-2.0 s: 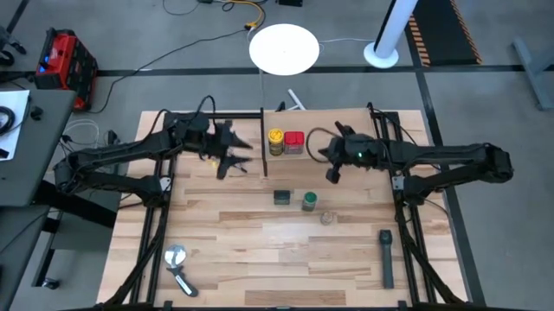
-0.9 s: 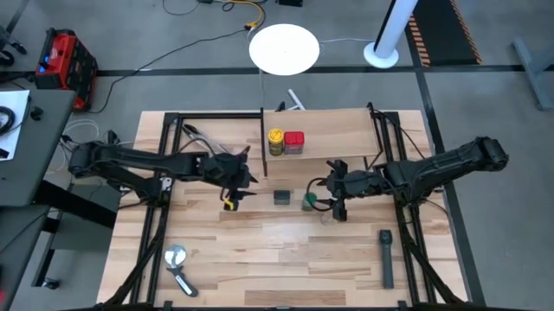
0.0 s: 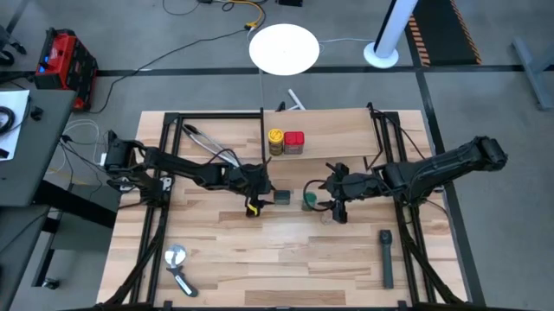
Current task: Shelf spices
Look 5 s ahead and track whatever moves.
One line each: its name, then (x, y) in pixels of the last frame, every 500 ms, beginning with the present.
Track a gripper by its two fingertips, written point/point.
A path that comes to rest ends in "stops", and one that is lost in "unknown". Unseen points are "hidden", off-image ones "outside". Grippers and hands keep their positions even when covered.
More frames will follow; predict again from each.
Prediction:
left gripper: (276, 190)/(274, 203) (280, 189)/(278, 202) (281, 188)/(280, 201) (282, 191)/(282, 202) (284, 195)/(283, 204) (286, 197)/(285, 205) (290, 193)/(288, 202) (294, 187)/(293, 196) (294, 186)/(294, 195) (293, 188)/(292, 196) (288, 187)/(287, 201)
right gripper: (318, 187)/(317, 204) (317, 189)/(315, 205) (317, 189)/(316, 206) (318, 189)/(316, 206) (318, 189)/(317, 206) (317, 189)/(315, 205) (309, 188)/(308, 204) (301, 185)/(301, 202) (294, 185)/(294, 200) (287, 187)/(287, 198) (287, 189)/(287, 198)

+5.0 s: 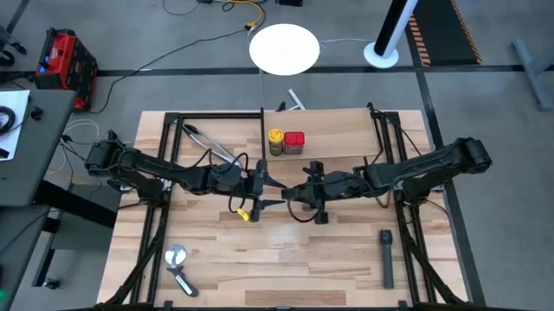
dark rectangular spice tin: (290, 194) (315, 175) (325, 150) (319, 147) (315, 144) stops
right gripper: (287, 189)/(287, 198) (313, 171)/(313, 181) (322, 147)/(322, 156) (316, 142)/(316, 151) (313, 139)/(313, 149) stops

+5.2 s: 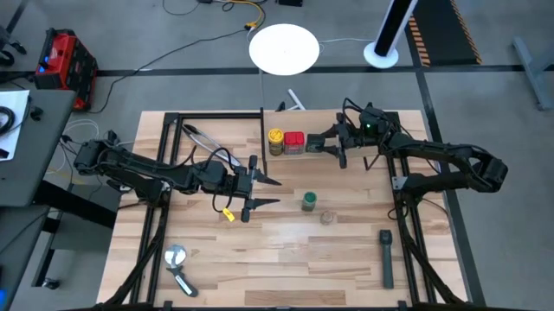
right gripper: (314, 136)/(315, 149) (315, 135)/(315, 149) (319, 135)/(319, 149) (330, 133)/(330, 147) (333, 127)/(333, 132) (321, 123)/(321, 125) (314, 125)/(314, 127) (310, 128)/(311, 129) (310, 129)/(311, 131) stops

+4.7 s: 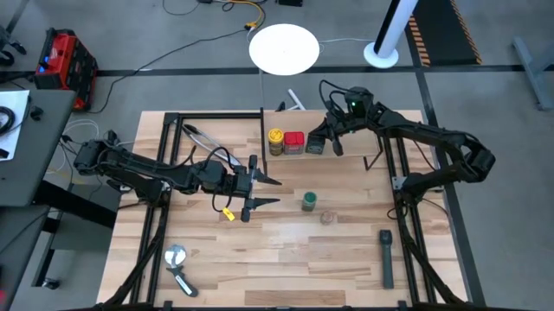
right gripper: (308, 133)/(309, 135) (308, 133)/(309, 135) (307, 132)/(308, 134) (318, 119)/(318, 121) (323, 151)/(323, 153) (321, 149)/(321, 150) (322, 151)/(322, 153) (330, 139)/(330, 141) (324, 141)/(324, 143) stops

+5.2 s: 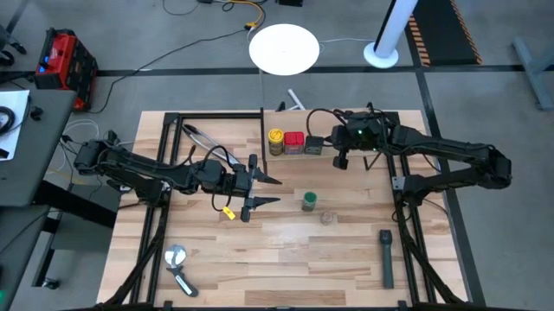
left gripper: (282, 184)/(280, 200) (282, 184)/(280, 200) (282, 185)/(280, 200) (282, 185)/(280, 200) (282, 185)/(280, 200) (282, 185)/(280, 200) (282, 185)/(280, 200) (282, 185)/(280, 200) (282, 185)/(280, 200) (282, 187)/(280, 202) (280, 197)/(276, 212)
right gripper: (324, 138)/(324, 140) (321, 152)/(321, 154) (321, 148)/(321, 149) (321, 150)/(321, 152) (327, 138)/(327, 139) (325, 138)/(325, 140) (324, 140)/(324, 142) (323, 142)/(323, 143) (324, 143)/(324, 144) (327, 154)/(327, 156) (326, 178)/(326, 182)

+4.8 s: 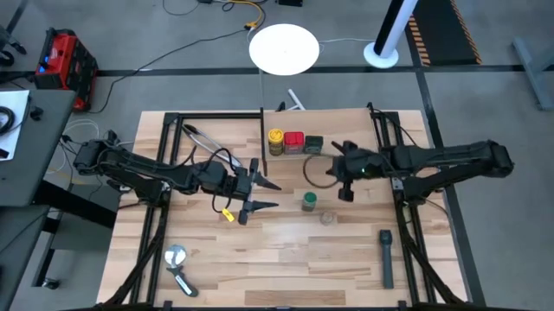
green-lidded spice jar: (309, 201) (309, 201) (309, 201) (309, 201) (302, 203) (299, 203) (299, 201) (299, 199) (299, 199) (299, 195) (299, 191)
left gripper: (281, 190)/(279, 205) (277, 207)/(272, 222) (278, 207)/(275, 222) (288, 202)/(289, 217) (290, 199)/(290, 212) (290, 196)/(291, 209) (291, 194)/(291, 207) (290, 190)/(291, 203) (287, 179)/(291, 190) (288, 179)/(291, 191) (289, 186)/(292, 198)
right gripper: (325, 171)/(325, 174) (326, 187)/(326, 194) (325, 186)/(325, 200) (315, 192)/(315, 206) (309, 196)/(309, 210) (306, 195)/(306, 209) (305, 193)/(305, 207) (304, 191)/(305, 206) (303, 194)/(304, 209) (304, 190)/(304, 205) (303, 187)/(304, 202)

